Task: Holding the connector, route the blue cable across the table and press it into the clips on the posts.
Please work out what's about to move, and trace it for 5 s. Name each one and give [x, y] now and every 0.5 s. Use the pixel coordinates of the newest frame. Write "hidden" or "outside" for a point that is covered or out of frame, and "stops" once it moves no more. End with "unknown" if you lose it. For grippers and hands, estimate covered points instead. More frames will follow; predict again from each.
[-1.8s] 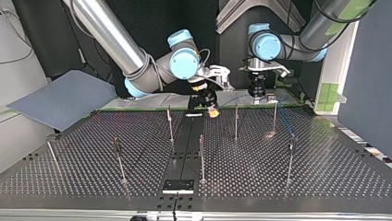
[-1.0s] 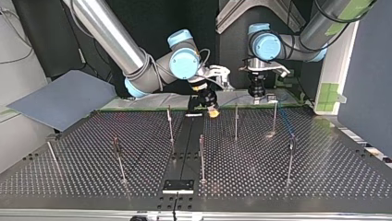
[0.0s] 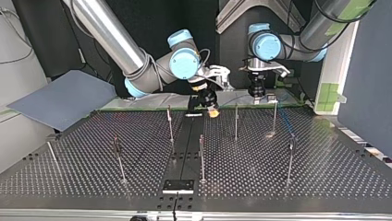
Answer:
blue cable with connector: [265, 101] [265, 100] [265, 100] [265, 99] [264, 96] [263, 93] [262, 95] [262, 99] [262, 101] [260, 103] [259, 106]
robot's left gripper: [256, 103] [256, 103] [257, 104] [257, 104] [252, 95] [252, 91] [251, 93] [250, 104] [257, 105] [250, 106] [250, 111]
robot's right gripper: [214, 109] [214, 109] [214, 109] [213, 97] [212, 92] [212, 92] [206, 98] [207, 110] [211, 105] [208, 107] [204, 108]

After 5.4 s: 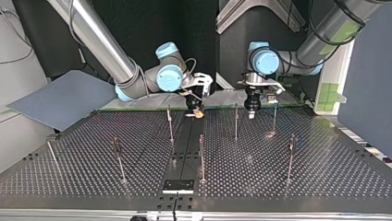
blue cable with connector: [257, 110] [253, 117] [250, 116] [250, 115] [252, 112] [252, 110] [251, 110] stops
robot's left gripper: [251, 117] [253, 126] [256, 129] [254, 125] [256, 116] [250, 103] [237, 105] [227, 103] [227, 110] [224, 114] [221, 126]
robot's right gripper: [200, 110] [196, 117] [191, 121] [192, 119] [192, 118] [193, 117] [192, 116] stops

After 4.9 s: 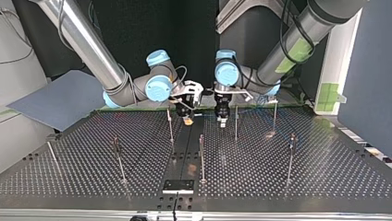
blue cable with connector: [249, 110] [247, 110] [246, 110] [245, 110] [243, 111] [241, 112] [240, 113] [239, 114] [238, 116] [236, 119] [233, 122]
robot's left gripper: [221, 123] [220, 129] [220, 127] [218, 124] [218, 125] [217, 129] [220, 134] [225, 141] [231, 150] [226, 153] [224, 161]
robot's right gripper: [190, 117] [189, 118] [187, 119] [184, 123] [179, 123] [171, 124] [171, 126] [170, 132] [170, 136] [164, 139] [157, 142]

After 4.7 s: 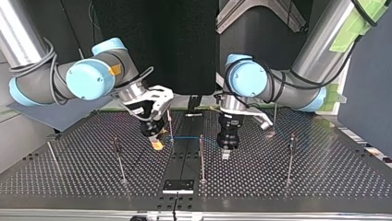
blue cable with connector: [235, 120] [232, 123] [232, 124] [231, 125] [230, 125] [227, 123] stops
robot's left gripper: [225, 157] [227, 165] [228, 165] [228, 165] [227, 158] [222, 147] [215, 134] [200, 125] [185, 122] [183, 131] [178, 145]
robot's right gripper: [162, 140] [154, 144] [150, 149] [152, 156] [152, 155] [152, 155] [150, 155] [149, 155] stops

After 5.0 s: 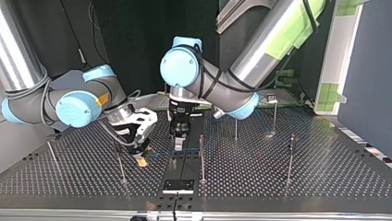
robot's left gripper: [178, 145] [182, 155] [182, 157] [176, 160] [177, 161] [177, 158] [181, 152] [185, 139] [190, 127] [191, 112] [185, 101]
robot's right gripper: [147, 156] [147, 156] [148, 156] [149, 156] [149, 156] [147, 155] [149, 152] [151, 142] [154, 127] [155, 111] [155, 104]

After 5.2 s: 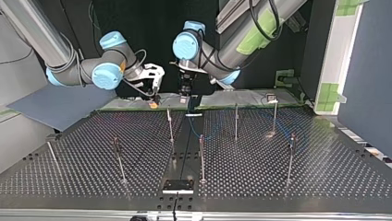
robot's left gripper: [183, 102] [181, 105] [181, 108] [181, 112] [185, 118] [187, 126] [186, 127] [185, 121] [181, 117] [176, 110] [164, 94]
robot's right gripper: [155, 101] [149, 102] [148, 107] [147, 108] [147, 112] [141, 116] [135, 122] [135, 121] stops

